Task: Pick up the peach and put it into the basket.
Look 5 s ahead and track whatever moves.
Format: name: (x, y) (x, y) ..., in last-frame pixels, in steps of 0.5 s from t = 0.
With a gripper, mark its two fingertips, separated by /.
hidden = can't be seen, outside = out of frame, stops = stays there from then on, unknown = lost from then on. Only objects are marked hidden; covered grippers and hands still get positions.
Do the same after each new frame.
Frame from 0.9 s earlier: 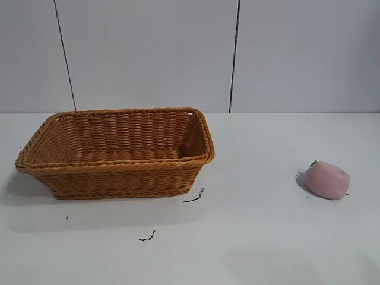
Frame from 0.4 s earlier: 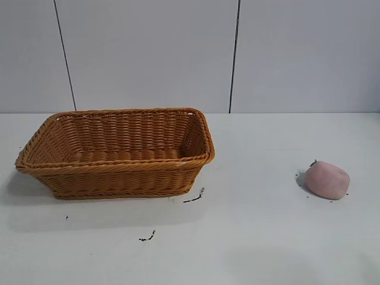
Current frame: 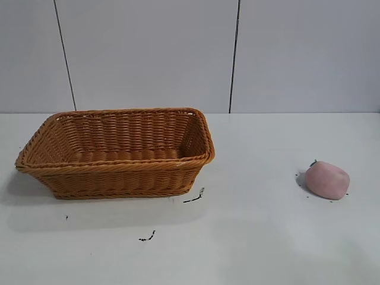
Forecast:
pink peach: (327, 180) (327, 180) (327, 180) (327, 180) (328, 171) (330, 161) (301, 129) (226, 64) (192, 91) (161, 121) (129, 151)
black gripper: outside outside (312, 125)/(374, 121) (302, 147)/(361, 145) (308, 154)/(354, 148) (317, 158)/(350, 146) (292, 134)/(317, 119) (217, 69)/(242, 54) (191, 76)/(224, 63) (168, 86)/(208, 75) (145, 95)/(192, 87)

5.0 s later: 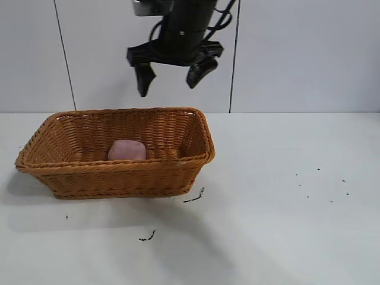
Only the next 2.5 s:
black gripper: (143, 96)/(191, 88) (228, 86)/(277, 82) (292, 77)/(345, 74) (345, 78)/(379, 74) outside outside

